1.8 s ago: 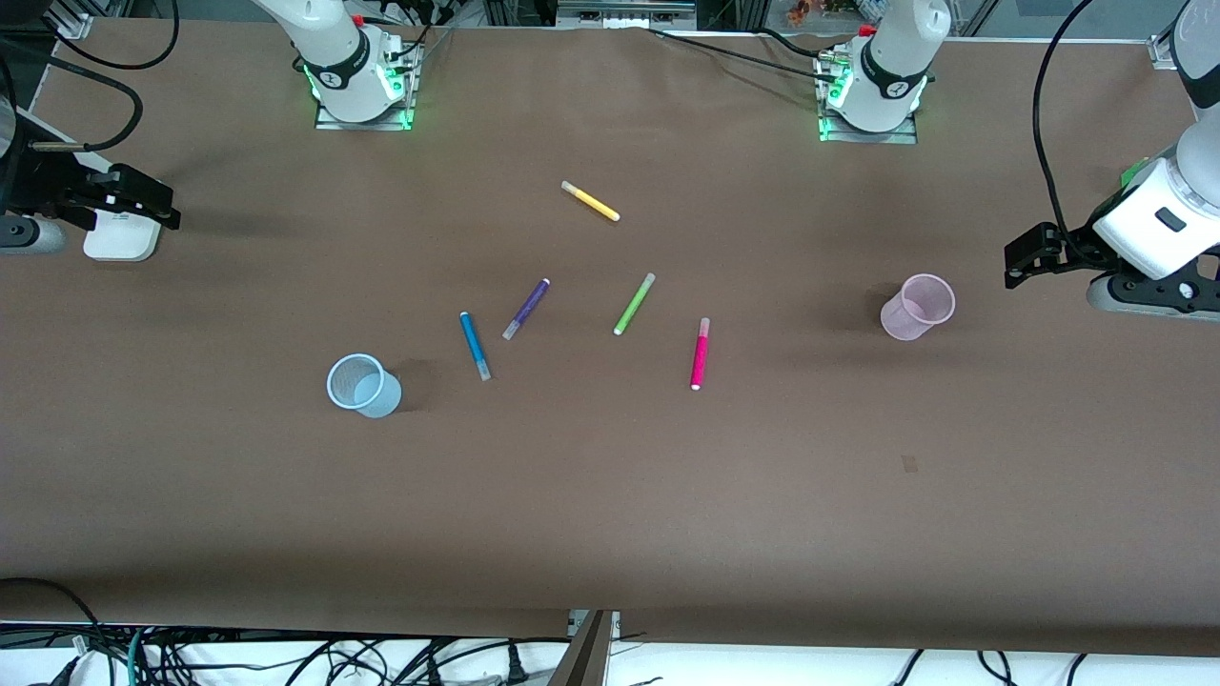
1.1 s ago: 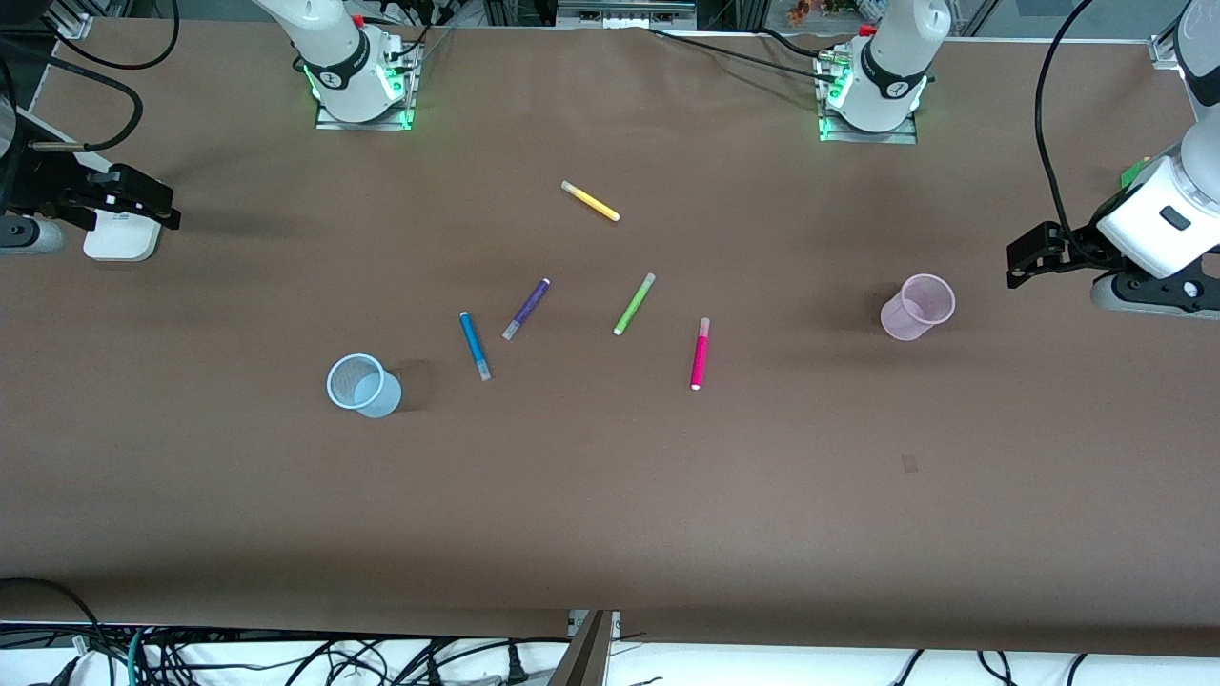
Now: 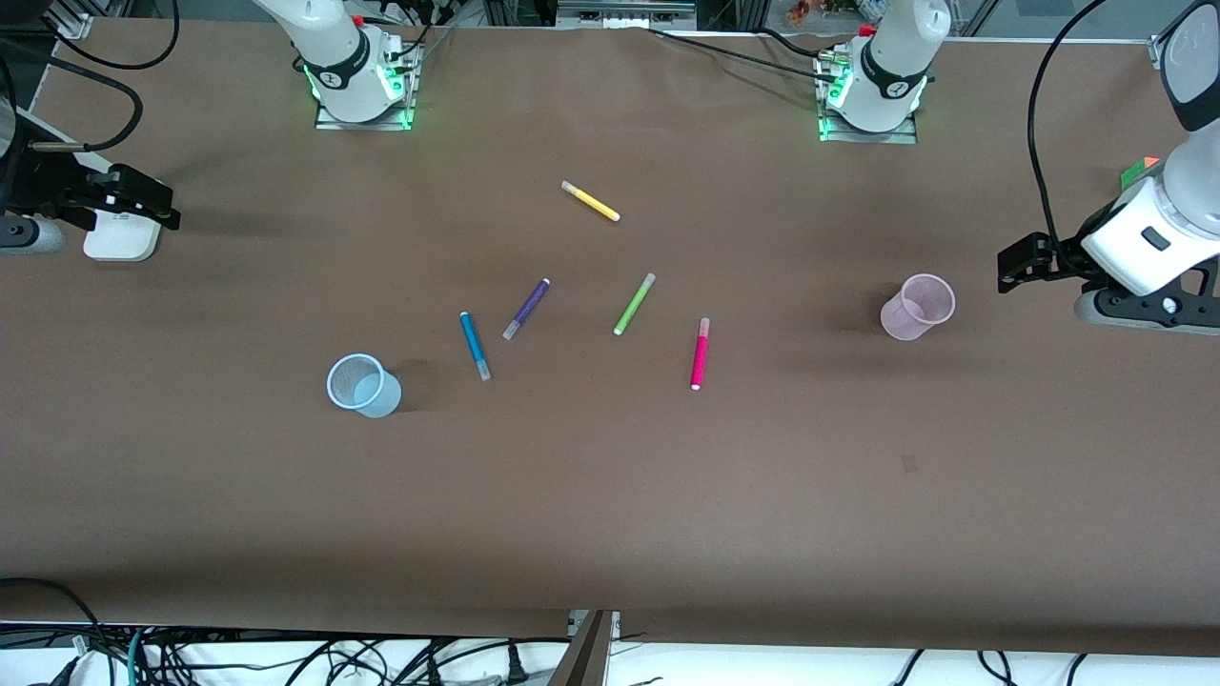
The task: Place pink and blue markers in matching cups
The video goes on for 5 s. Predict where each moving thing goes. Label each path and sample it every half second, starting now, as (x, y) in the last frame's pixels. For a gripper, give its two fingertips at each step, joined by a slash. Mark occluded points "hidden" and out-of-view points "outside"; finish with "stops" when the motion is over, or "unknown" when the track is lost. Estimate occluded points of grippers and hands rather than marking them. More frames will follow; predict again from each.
robot's left gripper: (1002, 284)/(1079, 292) (956, 283)/(1031, 289) (901, 278)/(974, 283) (800, 305)/(866, 307) (726, 322)/(786, 325) (690, 336)/(745, 338) (675, 341)/(727, 343) (665, 341)/(716, 343) (663, 334)/(711, 336) (670, 340)/(715, 342) (686, 344)/(705, 345)
robot's right gripper: (97, 224)/(174, 223) (98, 224)/(174, 224) (96, 226)/(172, 226) (94, 228)/(170, 229) (88, 228)/(166, 229) (104, 237)/(180, 237) (170, 266)/(242, 261) (220, 290)/(288, 281) (258, 313)/(324, 301) (341, 360)/(400, 344) (406, 381)/(458, 362)

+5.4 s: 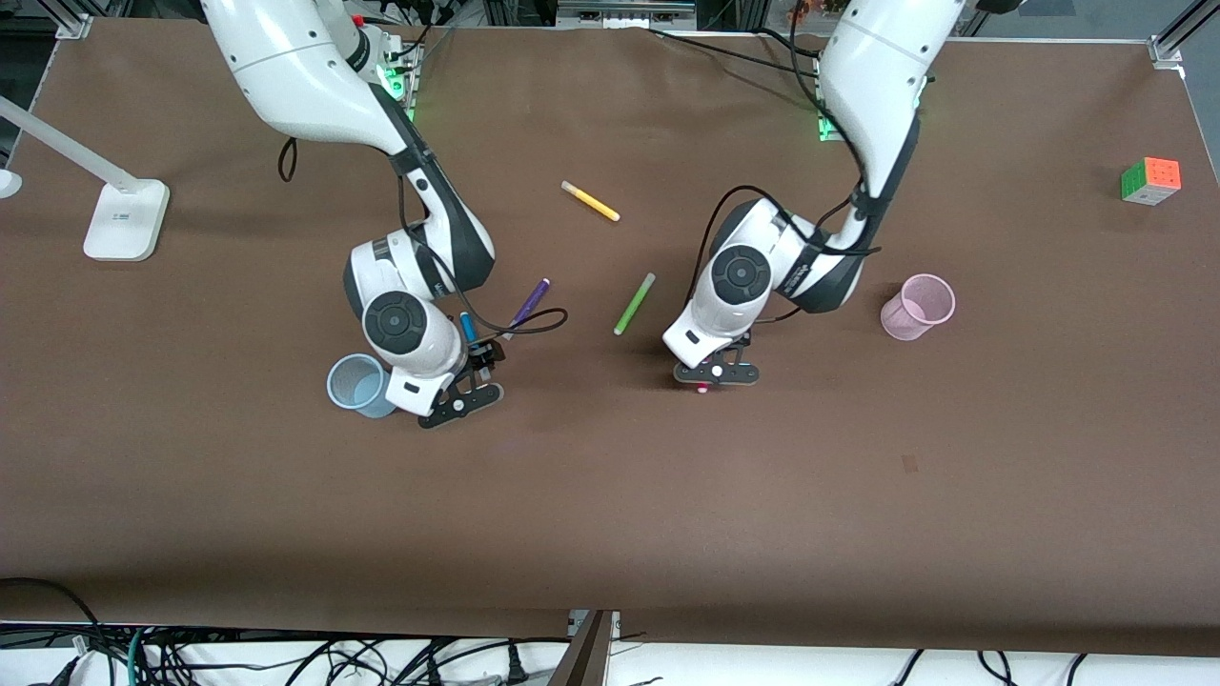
pink marker: (707, 356) (828, 350) (924, 345) (921, 336) (934, 316) (939, 309) (925, 309) (915, 312) stops
blue marker: (475, 345) hidden hidden hidden hidden hidden (412, 377) (389, 387) (371, 391) (362, 385) (355, 375)
robot's left gripper: (697, 346)/(706, 346) (798, 323)/(810, 325) (932, 329)/(942, 336) (918, 332)/(925, 340) (919, 313)/(925, 322) (926, 307)/(932, 316) (923, 305)/(929, 315) (930, 296)/(956, 337) (1001, 300)/(1045, 338) (1055, 280)/(1121, 306) (1010, 248)/(1083, 263)
robot's right gripper: (440, 385)/(488, 366) (445, 380)/(492, 360) (453, 376)/(498, 358) (462, 373)/(491, 361) (469, 370)/(485, 364) (473, 376)/(482, 372) (433, 395)/(442, 391) (390, 406)/(399, 399) (374, 406)/(381, 398) (382, 397)/(387, 388) (370, 383)/(373, 374)

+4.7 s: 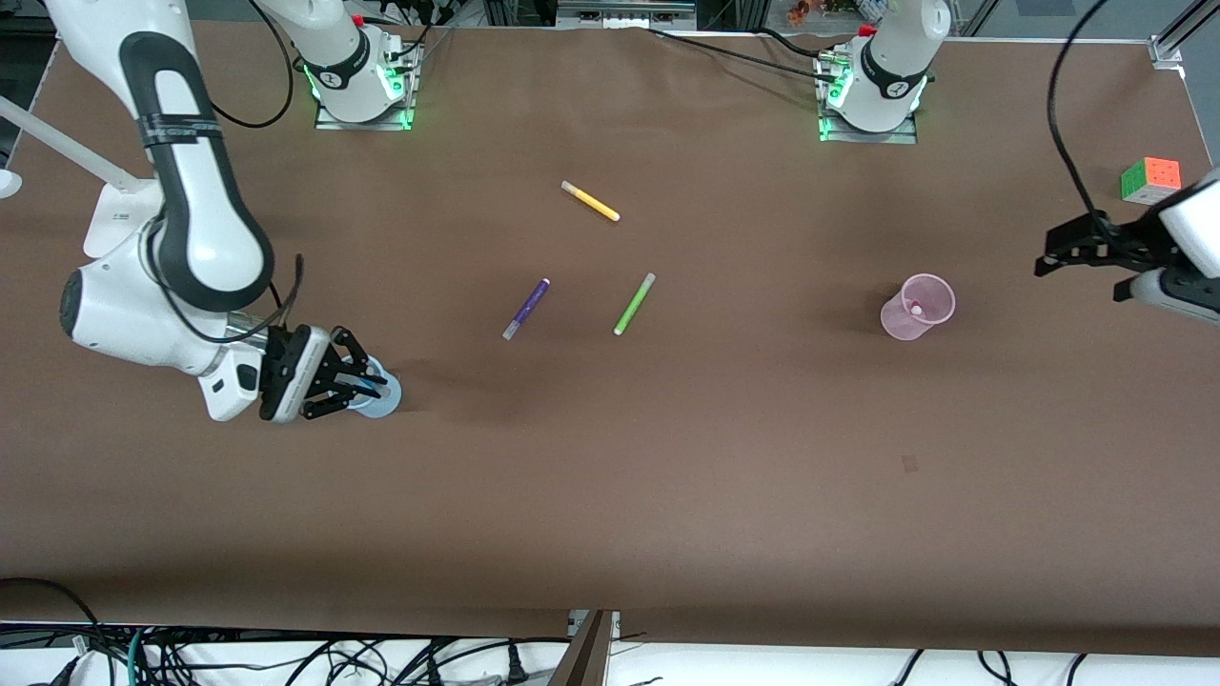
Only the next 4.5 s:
robot's left gripper: (1037, 267)/(1109, 289) (1002, 242)/(1074, 254) (989, 239)/(1063, 249) (995, 245)/(1067, 252) (993, 247)/(1066, 255) (1001, 254)/(1074, 261) (1015, 265)/(1090, 271) stops
robot's right gripper: (377, 392)/(381, 383) (372, 382)/(375, 372) (369, 375)/(372, 365) (347, 394)/(365, 349) (321, 380)/(364, 347) (254, 333)/(312, 321) (190, 280)/(260, 277) (109, 205)/(182, 206) (101, 201)/(177, 204) (108, 210)/(185, 212)

